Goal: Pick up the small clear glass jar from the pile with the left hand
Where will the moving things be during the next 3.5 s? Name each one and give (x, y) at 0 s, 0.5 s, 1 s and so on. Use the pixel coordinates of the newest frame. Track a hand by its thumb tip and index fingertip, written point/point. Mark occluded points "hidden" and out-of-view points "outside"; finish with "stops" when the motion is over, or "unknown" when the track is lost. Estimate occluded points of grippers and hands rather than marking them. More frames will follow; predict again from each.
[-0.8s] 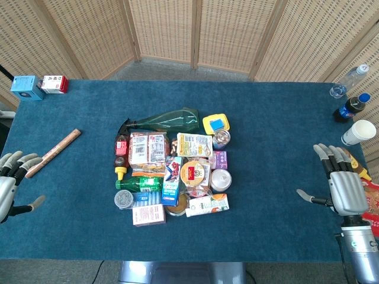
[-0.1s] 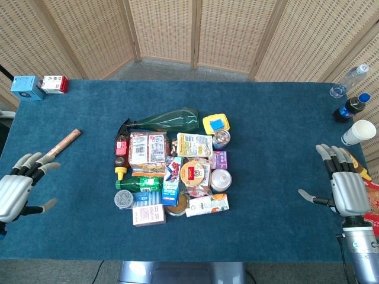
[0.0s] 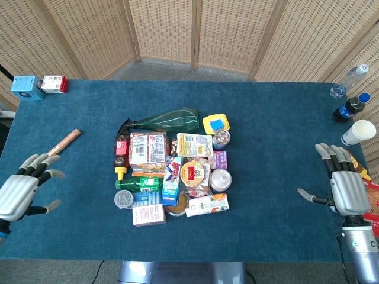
small clear glass jar: (124, 199) (124, 199) (124, 199) (124, 199) (123, 201) (123, 201) (113, 186) (99, 154)
left hand: (60, 201)/(64, 176) (86, 204)/(95, 179) (105, 208)/(117, 183) (114, 211)/(127, 186) (119, 212)/(130, 190) (119, 212)/(129, 192) (110, 198)/(118, 176) (98, 169)/(102, 142)
right hand: (298, 189)/(316, 145) (306, 190)/(326, 145) (311, 190)/(334, 146) (317, 190)/(342, 147) (321, 191)/(348, 147) (325, 190)/(354, 146) (323, 191)/(352, 147) (319, 190)/(346, 146)

